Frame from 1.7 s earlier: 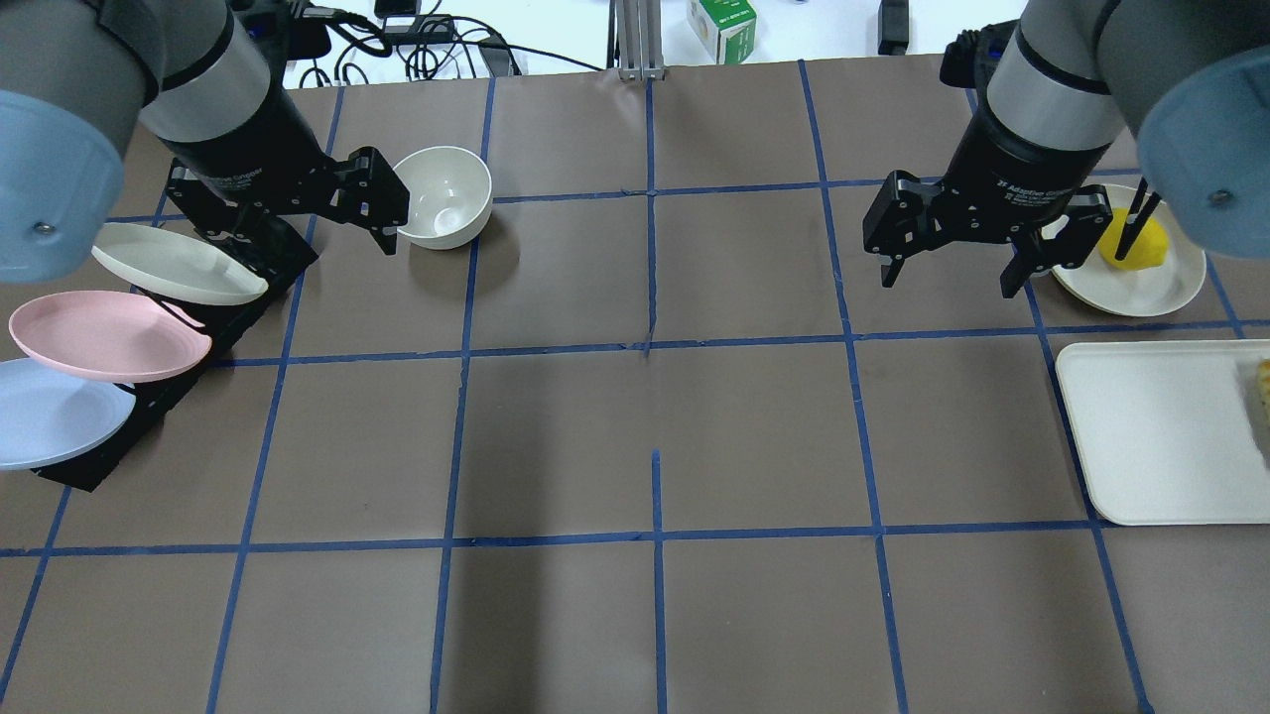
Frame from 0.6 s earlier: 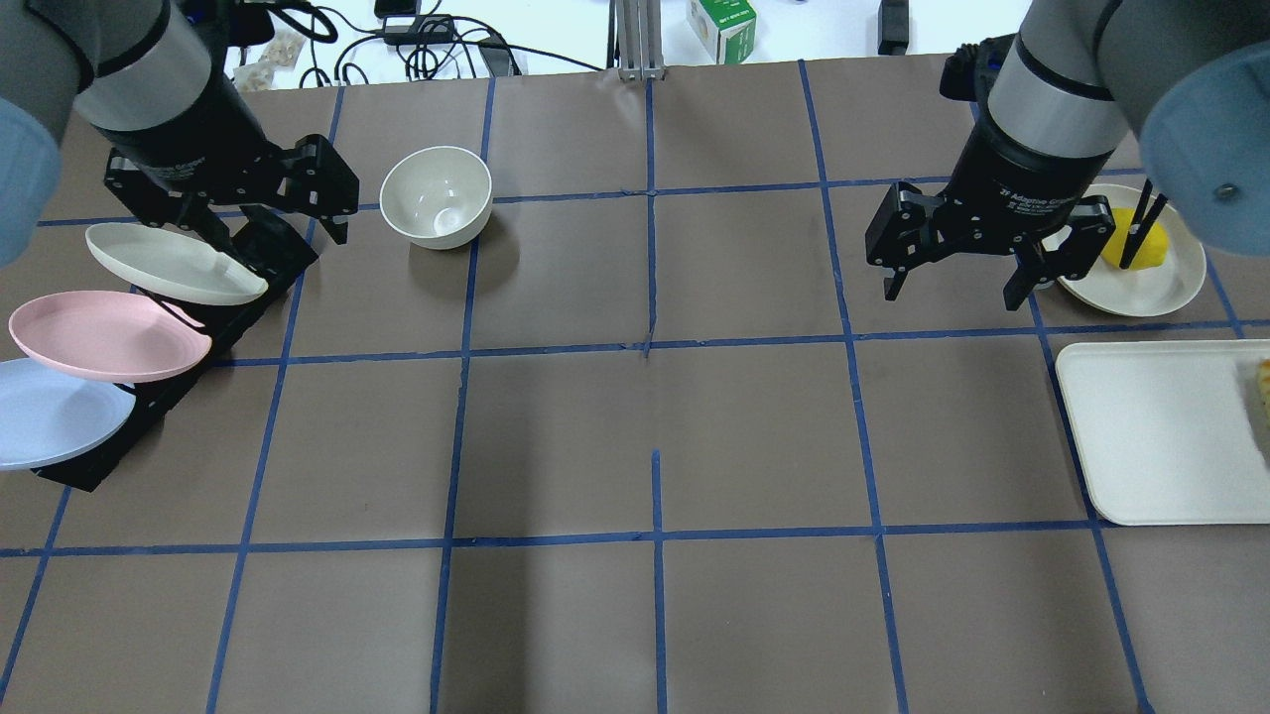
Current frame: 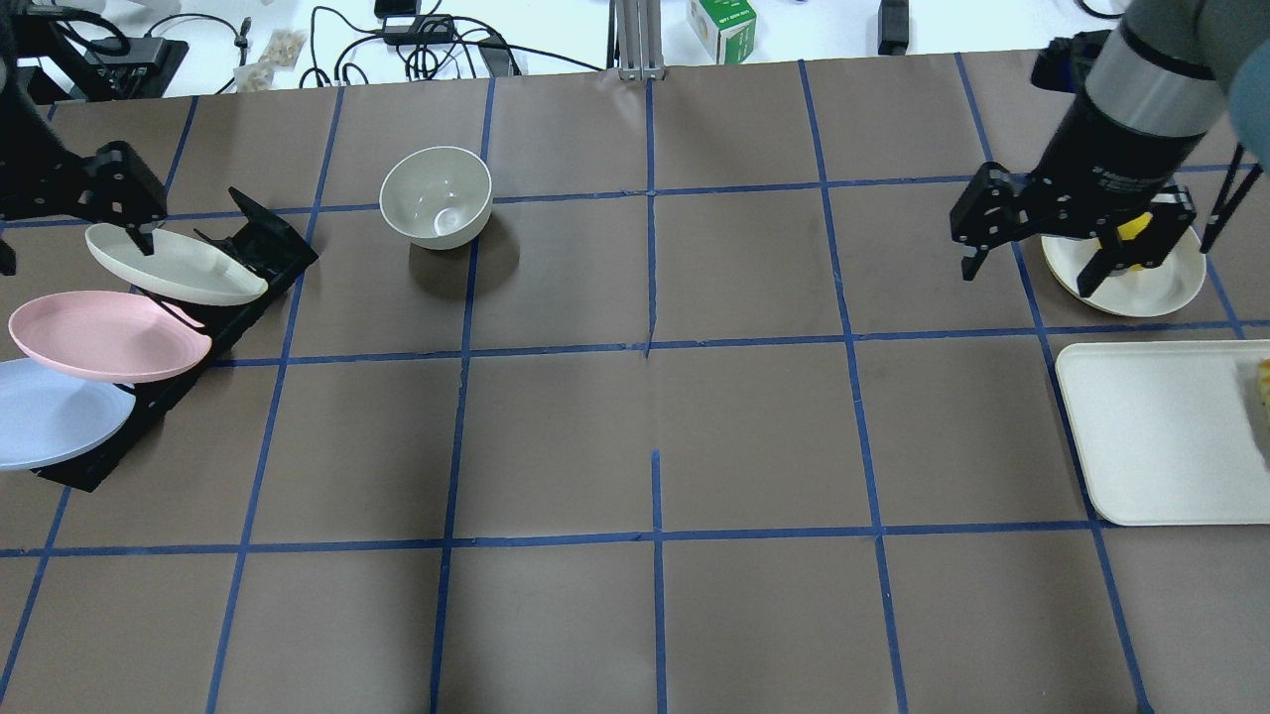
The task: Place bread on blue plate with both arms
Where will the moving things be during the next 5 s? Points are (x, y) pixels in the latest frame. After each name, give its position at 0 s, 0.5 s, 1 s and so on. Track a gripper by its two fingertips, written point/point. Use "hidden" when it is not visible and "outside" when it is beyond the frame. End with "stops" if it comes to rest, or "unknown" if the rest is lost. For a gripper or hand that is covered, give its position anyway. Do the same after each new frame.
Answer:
blue plate: (38, 413) (38, 413) (38, 413) (38, 413) (38, 413) (38, 413) (34, 412) (22, 409) (6, 405) hidden hidden
ridged golden bread: (1266, 391) (1266, 391) (1266, 391) (1266, 391) (1266, 391) (1266, 391) (1267, 386) (1268, 368) (1262, 332) (1214, 319) (1165, 306)
robot's left gripper: (18, 266)/(144, 247) outside outside outside outside outside outside outside outside outside outside
robot's right gripper: (972, 275)/(1080, 288) (1163, 284)/outside (1266, 330)/outside outside outside outside outside outside outside (1217, 324)/(1227, 323) (1165, 305)/(1176, 304)

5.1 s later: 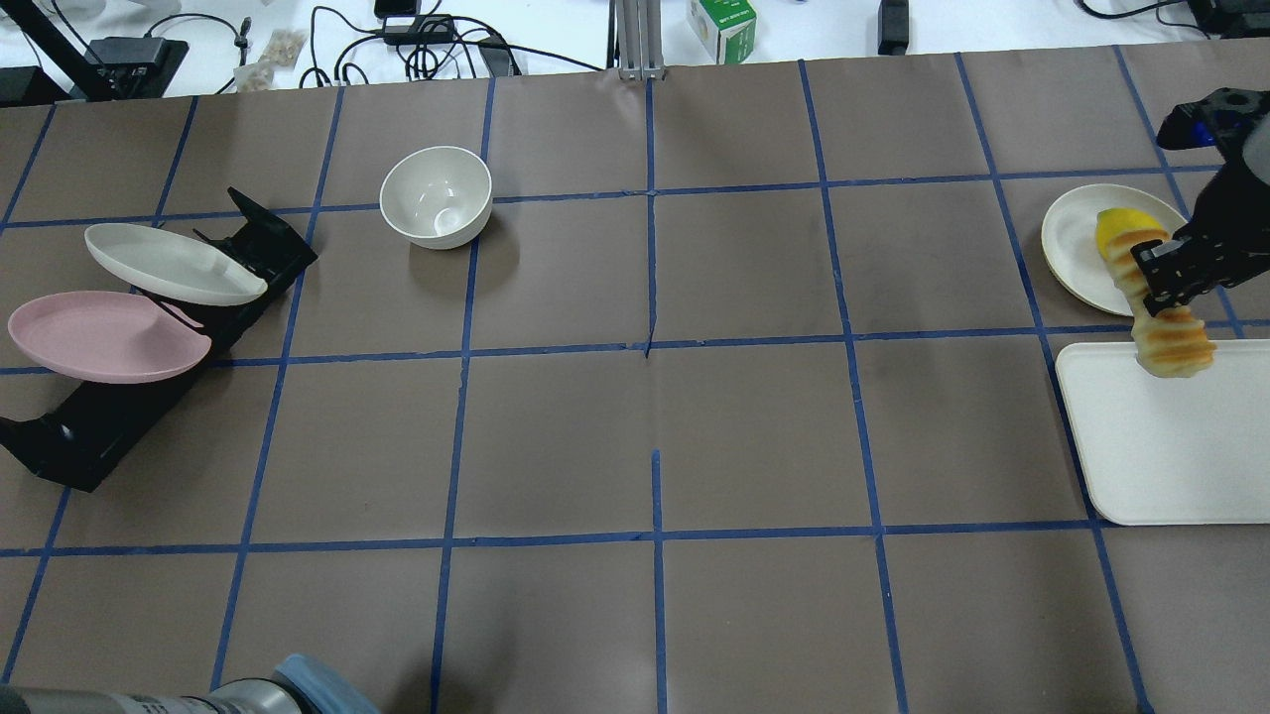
blue plate: hidden hidden hidden (589, 286) (639, 326) (654, 339) stops
ridged golden bread: (1157, 303) (1133, 303) (1108, 303) (1074, 307) (1029, 317) (930, 326) (818, 339) (718, 351) (656, 354) (651, 361) (649, 363)
robot's left gripper: outside outside (351, 193)/(351, 193) (521, 287)/(521, 287) (575, 325)/(575, 325) (592, 335)/(592, 335) (579, 312)/(600, 307) (506, 248)/(570, 236) (378, 219)/(468, 213) (334, 227)/(433, 224) (309, 238)/(414, 229)
robot's right gripper: (1161, 305)/(1172, 304) (1156, 308)/(1166, 307) (1124, 305)/(1135, 304) (1081, 308)/(1091, 308) (1030, 308)/(1040, 308) (932, 309)/(942, 310) (821, 324)/(830, 325) (713, 340)/(721, 341) (659, 345)/(667, 345) (654, 357)/(662, 357) (640, 360)/(677, 361)

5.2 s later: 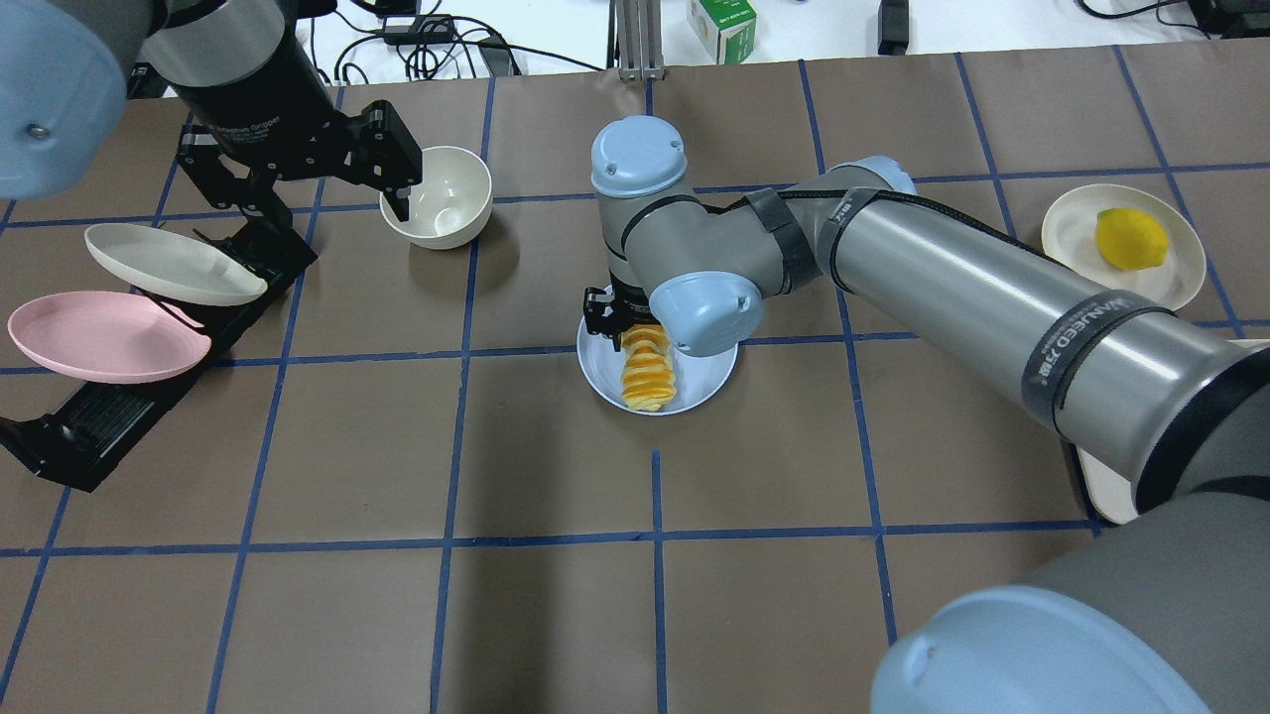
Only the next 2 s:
robot's left gripper: (295, 228)/(402, 214) (300, 217)/(400, 203) (297, 215)/(402, 199) (301, 213)/(406, 199) (317, 209)/(420, 197)
robot's right gripper: (629, 352)/(687, 353) (666, 293)/(742, 300) (784, 234)/(875, 246) (841, 232)/(946, 239) (875, 235)/(982, 244)

